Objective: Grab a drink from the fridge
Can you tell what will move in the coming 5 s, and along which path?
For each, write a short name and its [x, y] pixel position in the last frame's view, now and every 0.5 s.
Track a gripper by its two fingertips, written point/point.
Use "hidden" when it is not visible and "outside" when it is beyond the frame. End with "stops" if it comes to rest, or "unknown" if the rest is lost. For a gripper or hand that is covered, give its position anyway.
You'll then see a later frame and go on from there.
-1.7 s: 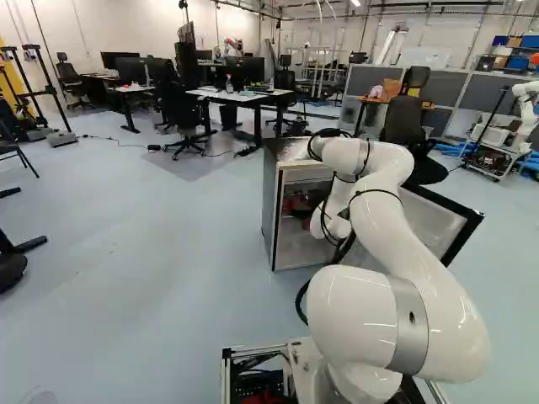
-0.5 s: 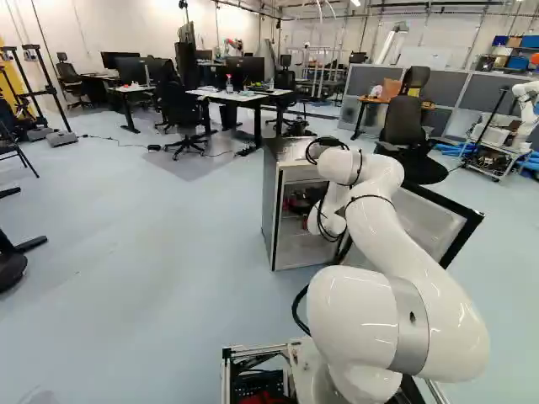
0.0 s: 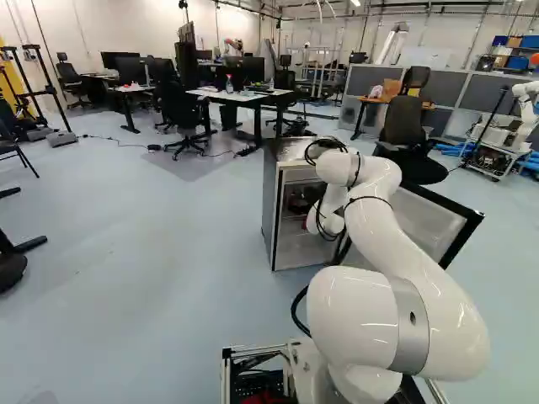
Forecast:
red soda can: [297, 204] [297, 204] [297, 203] [298, 202] [299, 201] [303, 203] [307, 205] [312, 205] [314, 202] [316, 197] [318, 191]
robot's right gripper: [286, 203]/[300, 197] [285, 203]/[299, 197] [288, 201]/[295, 198] [288, 199]/[296, 196] [290, 203]/[297, 200] [292, 204]/[300, 202] [299, 204]/[308, 202] [306, 203]/[315, 202] [308, 199]/[319, 199] [311, 194]/[322, 194] [312, 187]/[323, 187]

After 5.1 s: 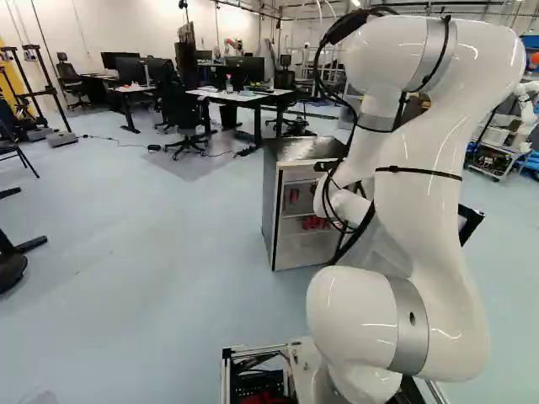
red soda can: [318, 190] [320, 184] [321, 178] [323, 173] [322, 166] [322, 160] [321, 154] [320, 149] [316, 147] [314, 146] [312, 147]
robot's right gripper: [312, 186]/[323, 186] [314, 180]/[325, 180] [315, 173]/[327, 173] [316, 166]/[328, 166] [316, 161]/[328, 160] [316, 155]/[328, 154] [315, 149]/[327, 148] [314, 145]/[326, 144] [312, 146]/[323, 145] [308, 144]/[319, 142] [304, 142]/[315, 140]

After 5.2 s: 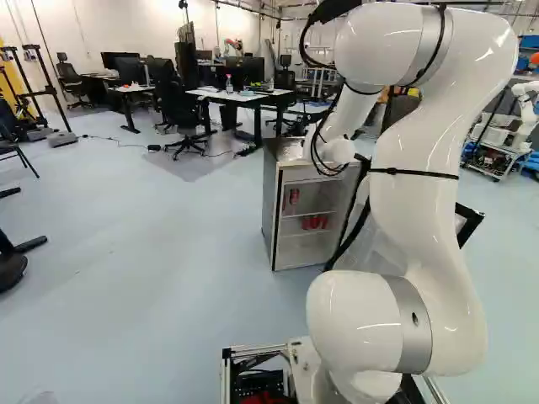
robot's right gripper: [304, 142]/[314, 141] [304, 143]/[314, 143] [301, 144]/[317, 142] [298, 146]/[325, 144] [304, 150]/[332, 148] [313, 153]/[344, 152] [326, 150]/[358, 150] [341, 146]/[375, 147] [353, 148]/[389, 149] [365, 152]/[402, 154] [378, 156]/[416, 160]

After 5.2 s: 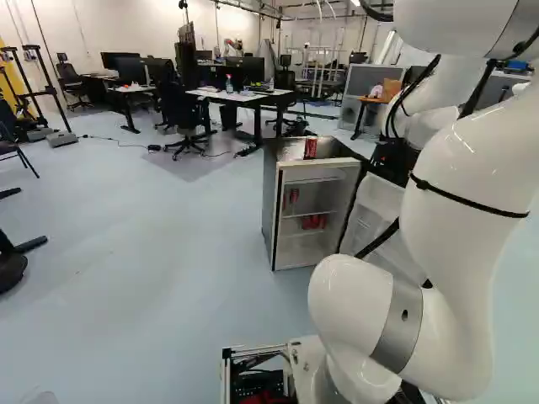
robot's right gripper: [383, 157]/[422, 161] [394, 160]/[435, 165] [402, 166]/[443, 174] [408, 170]/[449, 180] [414, 173]/[455, 184] [420, 175]/[461, 187] [424, 177]/[463, 189] [420, 184]/[459, 196] [418, 188]/[456, 201] [418, 191]/[457, 203] [417, 194]/[456, 207]

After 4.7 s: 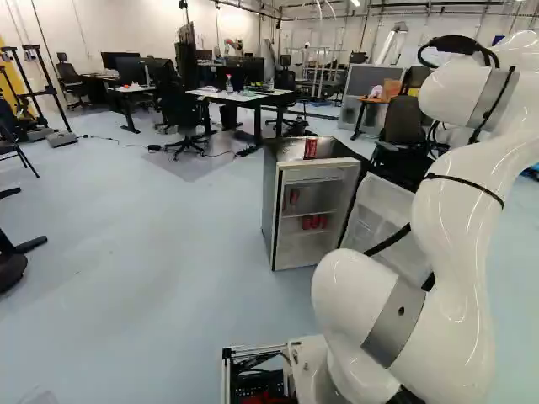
black fridge door with white lining: [401, 235] [398, 237] [392, 238] [387, 240] [381, 242] [373, 243] [367, 244] [360, 244] [354, 243] [347, 243] [341, 242]
robot's right gripper: [418, 192]/[457, 205] [416, 195]/[456, 209] [414, 198]/[455, 212] [411, 201]/[452, 216] [406, 204]/[447, 219] [401, 208]/[444, 223] [395, 212]/[439, 225] [388, 214]/[432, 226] [380, 216]/[424, 225] [372, 217]/[415, 223] [364, 215]/[405, 218]

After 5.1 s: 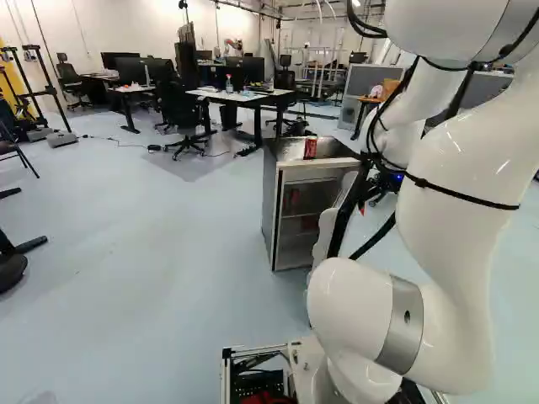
black fridge door with white lining: [339, 242] [334, 240] [330, 237] [327, 235] [324, 232] [323, 230] [322, 227] [321, 225] [321, 222] stops
robot's right gripper: [362, 214]/[403, 216] [354, 210]/[392, 209] [345, 205]/[381, 201] [337, 200]/[370, 194] [328, 196]/[360, 188] [320, 192]/[350, 184] [314, 188]/[343, 179] [311, 185]/[339, 176] [309, 182]/[337, 174] [308, 180]/[336, 171] [307, 178]/[335, 170]

